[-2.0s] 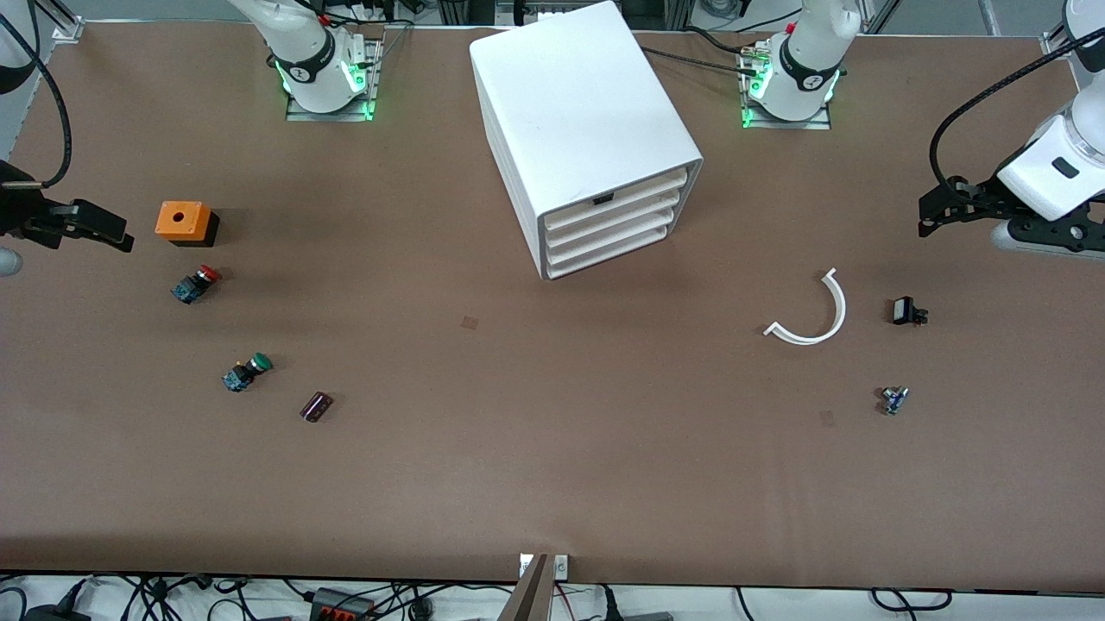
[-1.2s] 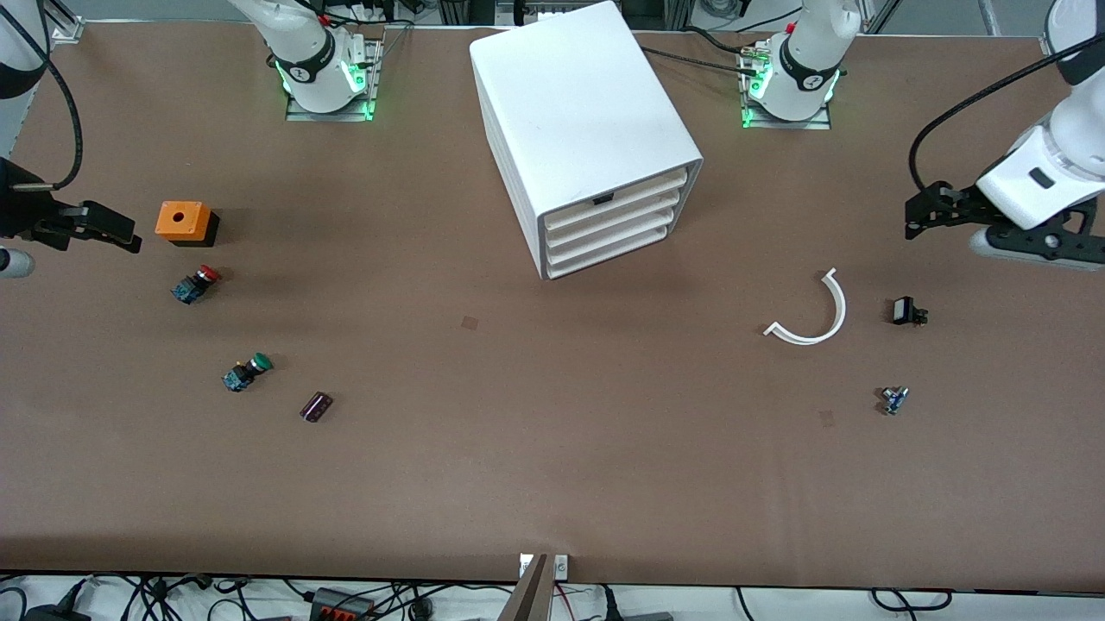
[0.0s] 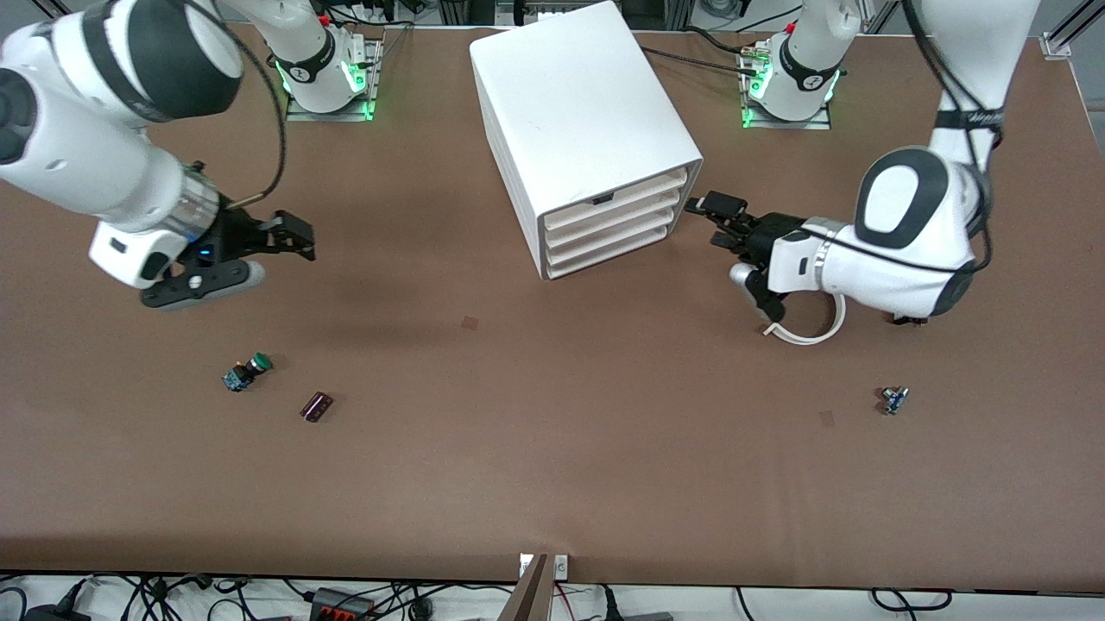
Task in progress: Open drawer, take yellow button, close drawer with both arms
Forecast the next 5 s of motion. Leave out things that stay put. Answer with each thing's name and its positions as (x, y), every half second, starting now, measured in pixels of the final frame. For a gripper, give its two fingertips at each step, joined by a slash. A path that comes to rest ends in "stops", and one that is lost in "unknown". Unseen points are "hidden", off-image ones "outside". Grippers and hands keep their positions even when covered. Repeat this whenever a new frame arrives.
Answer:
yellow push button: (599, 190) (599, 190) (599, 190) (599, 190) (609, 200) (621, 221) (629, 240) (632, 248) stops
white drawer: (592, 133) (592, 133) (592, 133) (592, 133) (599, 150) (611, 177) (620, 195) (623, 204) stops
robot's left gripper: (688, 206)/(712, 237) (644, 194)/(652, 223) (638, 190)/(639, 213) (628, 183)/(627, 190) (638, 197)/(638, 200) (652, 232)/(652, 235) (662, 252)/(662, 255) (677, 262)/(683, 278) (723, 270)/(755, 284) (789, 296)/(838, 296) (801, 302)/(853, 299)
robot's right gripper: (248, 272)/(306, 256) (269, 273)/(328, 254) (271, 280)/(329, 261) (321, 283)/(380, 262) (372, 287)/(430, 264) (438, 278)/(495, 252) (479, 275)/(534, 248) (533, 264)/(587, 237) (573, 262)/(625, 236) (596, 263)/(647, 238) (607, 266)/(649, 245)

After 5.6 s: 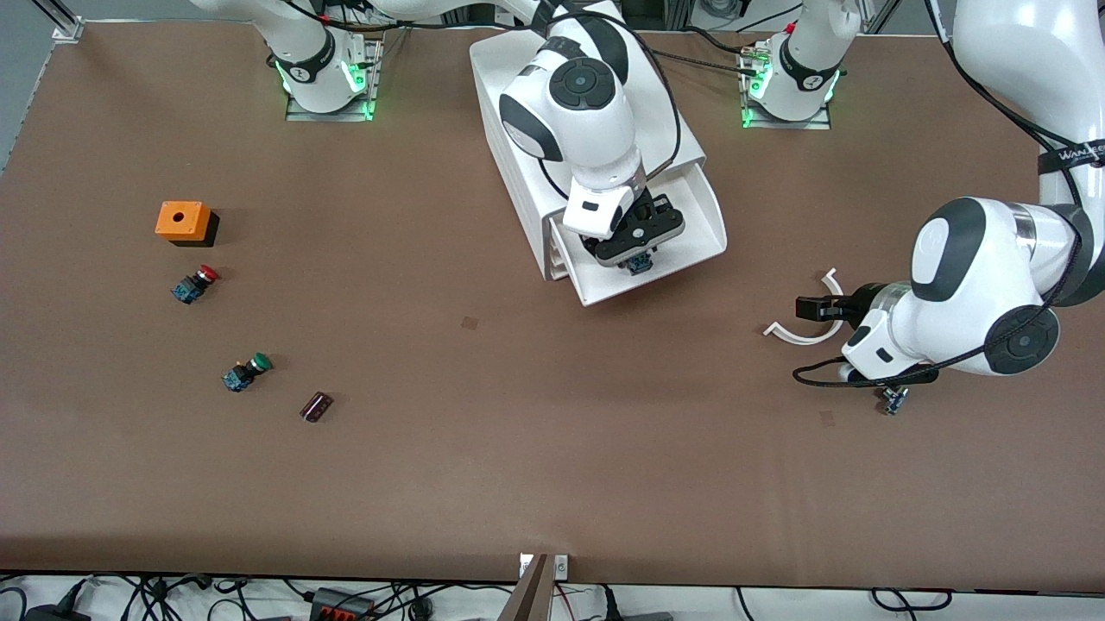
yellow push button: (632, 248) (630, 254) (539, 287) (397, 325) (354, 328) (355, 321) (358, 322) stops
white drawer: (623, 204) (623, 204) (623, 204) (623, 204) (619, 195) (604, 160) (598, 147) (595, 139) stops
robot's left gripper: (800, 303)/(853, 299) (801, 302)/(853, 299) (766, 304)/(819, 294) (680, 308)/(730, 293) (645, 285)/(693, 271) (622, 245)/(671, 232) (610, 229)/(658, 218) (605, 223)/(653, 213) (669, 280)/(719, 266) (789, 317)/(845, 315) (896, 291)/(959, 303)
robot's right gripper: (618, 263)/(652, 247) (623, 265)/(645, 256) (536, 288)/(562, 282) (373, 339)/(398, 337) (338, 337)/(360, 335) (345, 327)/(365, 324) (349, 331)/(368, 328) (335, 339)/(369, 334) (266, 340)/(321, 334) (165, 320)/(227, 321) (123, 304)/(187, 309)

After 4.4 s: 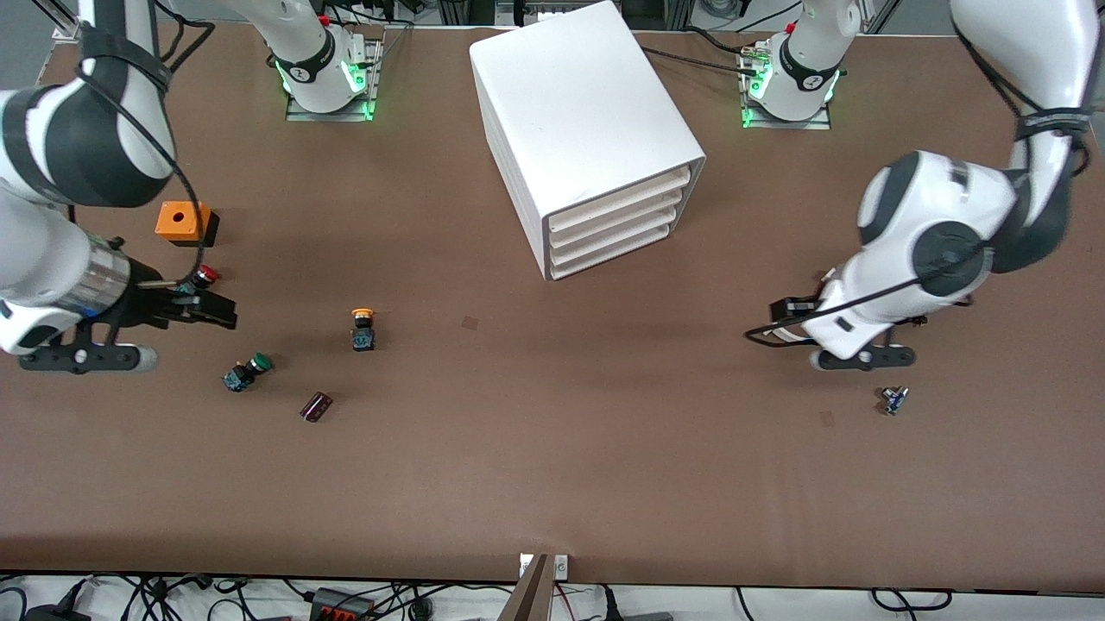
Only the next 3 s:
robot's left gripper: (778, 317)/(833, 313) (886, 295)/(948, 306) (939, 255)/(1006, 267) (924, 249)/(992, 257) (923, 232)/(993, 241) stops
robot's right gripper: (172, 323)/(234, 323) (128, 306)/(191, 310) (73, 288)/(135, 295) (43, 269)/(110, 274) (61, 247)/(126, 252) (64, 236)/(129, 241) (65, 237)/(130, 241)

